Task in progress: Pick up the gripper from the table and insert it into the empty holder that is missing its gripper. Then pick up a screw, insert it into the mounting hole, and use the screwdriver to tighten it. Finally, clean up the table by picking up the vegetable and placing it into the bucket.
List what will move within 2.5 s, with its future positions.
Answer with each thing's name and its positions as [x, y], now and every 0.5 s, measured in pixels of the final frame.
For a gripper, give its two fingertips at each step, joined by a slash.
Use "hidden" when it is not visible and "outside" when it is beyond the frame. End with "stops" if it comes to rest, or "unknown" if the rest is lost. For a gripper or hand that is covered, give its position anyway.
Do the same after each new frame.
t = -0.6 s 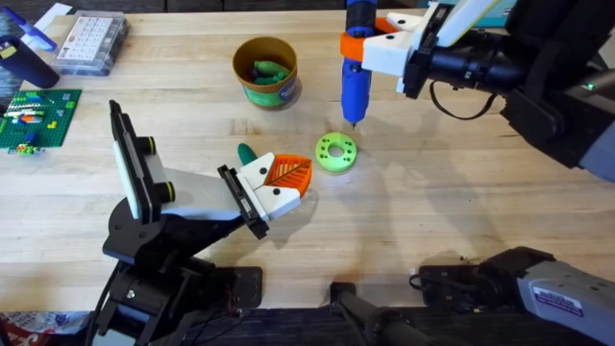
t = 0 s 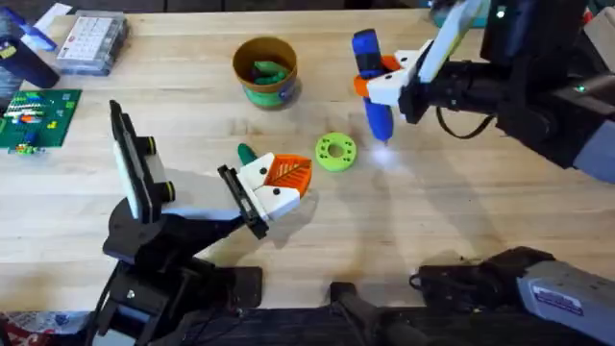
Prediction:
blue electric screwdriver: [373, 86] [390, 113] [394, 119] [397, 125] [400, 130] [400, 130]
right gripper: [355, 85]/[363, 66] [374, 118]/[379, 100] [376, 131]/[381, 98] [377, 144]/[383, 97] [380, 152]/[386, 93] [386, 146]/[394, 83]

